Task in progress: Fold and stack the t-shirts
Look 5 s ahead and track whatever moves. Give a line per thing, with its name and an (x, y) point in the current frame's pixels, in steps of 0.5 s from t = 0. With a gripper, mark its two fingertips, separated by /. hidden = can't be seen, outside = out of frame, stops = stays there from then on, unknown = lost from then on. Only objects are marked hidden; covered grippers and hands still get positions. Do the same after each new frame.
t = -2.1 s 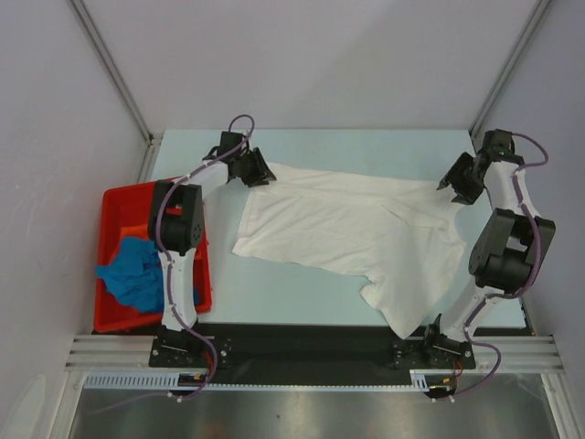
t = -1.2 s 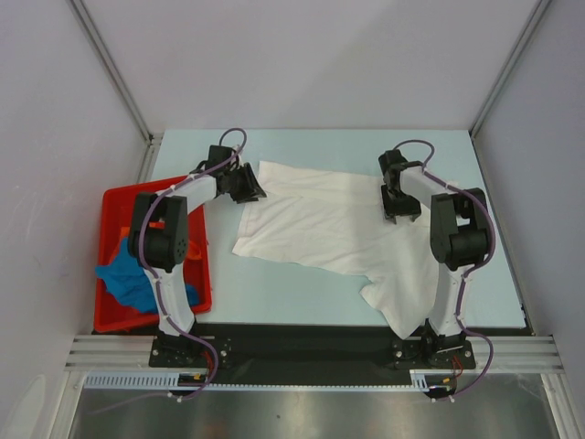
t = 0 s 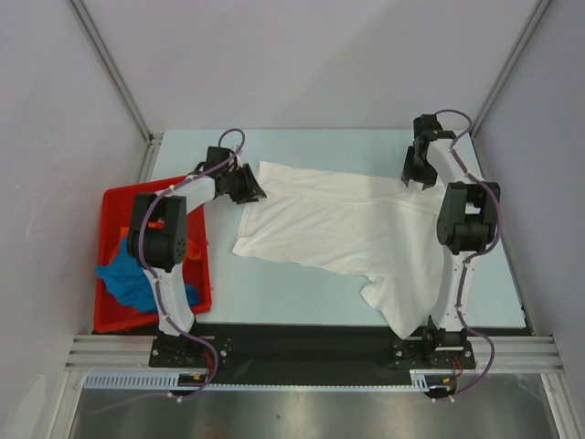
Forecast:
robot's left gripper: (258, 199)/(265, 196) (257, 198)/(264, 194) (252, 199)/(258, 195) (252, 199)/(258, 195) (253, 199)/(259, 195) (256, 188)/(262, 185) (262, 184)/(268, 180) (264, 180)/(268, 177) (266, 173)/(270, 169) (267, 177)/(271, 173) (262, 174)/(271, 168)
robot's right gripper: (409, 185)/(423, 188) (408, 193)/(418, 204) (406, 199)/(407, 200) (400, 212)/(400, 212) (388, 227)/(393, 242) (436, 190)/(445, 199) (440, 178)/(454, 190) (433, 176)/(447, 184) (436, 183)/(447, 188) (456, 189)/(456, 189) (463, 184)/(471, 188)

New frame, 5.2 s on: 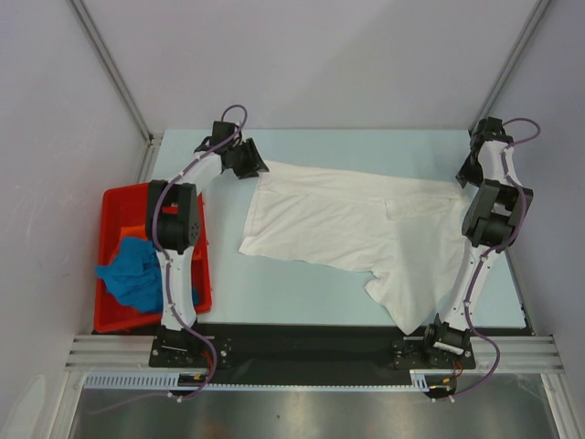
robot's left gripper: (260, 175)/(268, 171) (266, 187)/(272, 184) (262, 188)/(268, 185) (262, 188)/(268, 186) (270, 185)/(276, 184) (270, 185)/(276, 184) (269, 185)/(276, 183) (269, 185)/(276, 183) (269, 185)/(276, 183) (258, 163)/(272, 157) (254, 159)/(262, 155)
robot's right gripper: (465, 187)/(480, 194) (447, 203)/(458, 212) (438, 200)/(446, 209) (428, 197)/(434, 202) (426, 198)/(433, 204) (427, 203)/(430, 205) (431, 213)/(431, 213) (430, 236)/(430, 236) (440, 230)/(450, 241) (459, 190)/(477, 206) (452, 187)/(470, 198)

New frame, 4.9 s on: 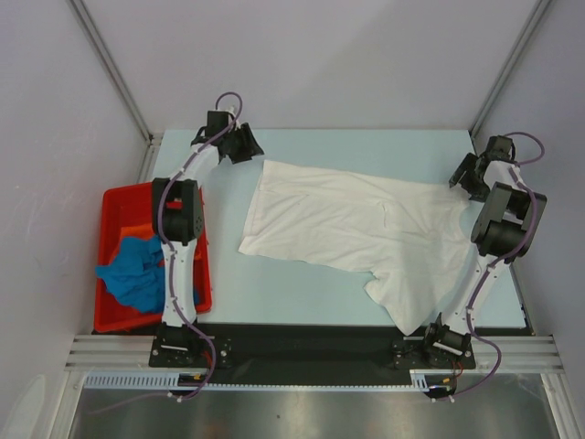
white t-shirt: (370, 231) (370, 231) (370, 231) (371, 228) (371, 218) (372, 210) stops
robot's left gripper: (252, 158)/(263, 153) (258, 164)/(269, 160) (267, 165)/(271, 164) (271, 160)/(271, 160) (263, 155)/(263, 155) (246, 153)/(257, 145) (270, 168)/(281, 164) (280, 184)/(290, 181) stops
robot's right gripper: (452, 187)/(470, 198) (453, 185)/(470, 194) (455, 186)/(467, 193) (462, 187)/(462, 188) (460, 173)/(460, 173) (464, 160)/(474, 168) (453, 179)/(465, 190) (435, 203)/(442, 212) (434, 209)/(437, 213) (438, 211)/(438, 211) (434, 233)/(435, 236)

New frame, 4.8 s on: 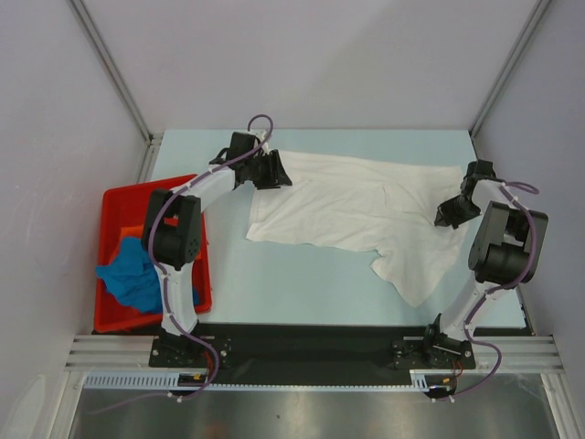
robot's left gripper: (281, 186)/(291, 184) (279, 185)/(289, 183) (278, 174)/(287, 169) (279, 178)/(287, 173) (278, 183)/(286, 178) (276, 185)/(284, 180) (274, 191)/(282, 186) stops
robot's right gripper: (437, 225)/(437, 225) (445, 213)/(451, 226) (460, 182)/(463, 186) (461, 170)/(465, 173) (464, 174)/(479, 183) (389, 184)/(401, 186) (380, 207)/(391, 207) (385, 205)/(393, 206) (391, 206)/(393, 206) (391, 204)/(391, 204) (388, 206)/(388, 206)

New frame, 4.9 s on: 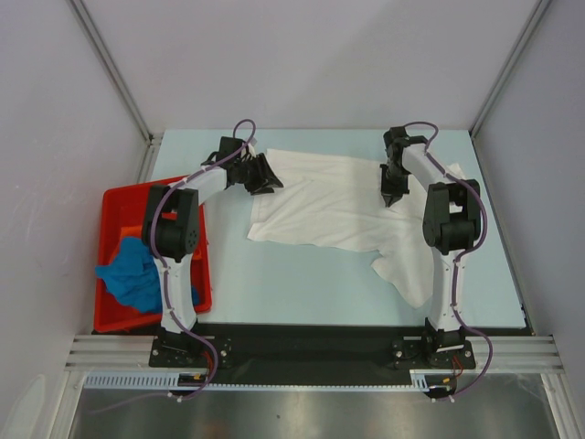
white t-shirt: (371, 212) (371, 212) (371, 212) (371, 212) (371, 212) (371, 212) (369, 208) (366, 202) stops
robot's left gripper: (274, 190)/(282, 186) (272, 185)/(281, 181) (248, 154)/(263, 148) (259, 161)/(272, 156) (265, 159)/(275, 153) (271, 158)/(272, 157) (264, 157)/(264, 157) (258, 154)/(258, 154) (238, 155)/(251, 145) (245, 177)/(256, 172) (234, 222)/(242, 220)
robot's right gripper: (388, 205)/(388, 206) (384, 203)/(397, 208) (452, 157)/(469, 172) (456, 159)/(475, 171) (454, 170)/(472, 181) (454, 167)/(465, 173) (456, 164)/(456, 164) (449, 156)/(449, 156) (451, 146)/(465, 161) (421, 168)/(444, 187) (399, 238)/(411, 246)

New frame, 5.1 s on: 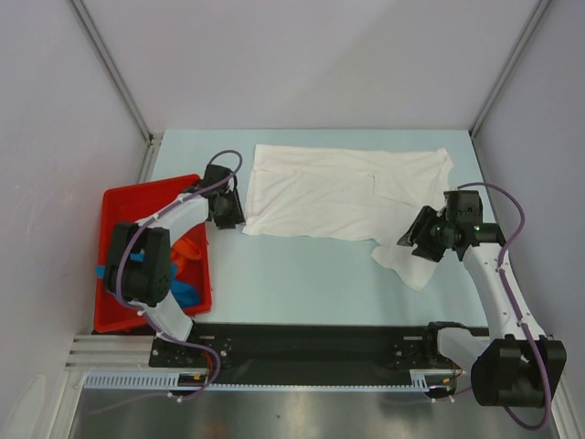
white t-shirt: (365, 200) (365, 200) (365, 200) (365, 200) (365, 201) (365, 203) (366, 207) (365, 202) (359, 191) (356, 185) (356, 183)
robot's left gripper: (235, 226)/(244, 223) (239, 233)/(249, 229) (244, 229)/(245, 228) (247, 228)/(247, 228) (248, 230)/(248, 230) (246, 237)/(246, 237) (243, 239)/(243, 239) (246, 221)/(246, 221) (249, 193)/(249, 193) (252, 180)/(252, 180) (253, 181)/(253, 181)
robot's right gripper: (399, 242)/(412, 251) (409, 250)/(425, 265) (423, 258)/(440, 276) (434, 268)/(439, 275) (434, 264)/(436, 268) (447, 268)/(447, 268) (451, 272)/(451, 272) (457, 241)/(457, 241) (459, 200)/(459, 200) (453, 177)/(453, 177) (449, 168)/(449, 168)

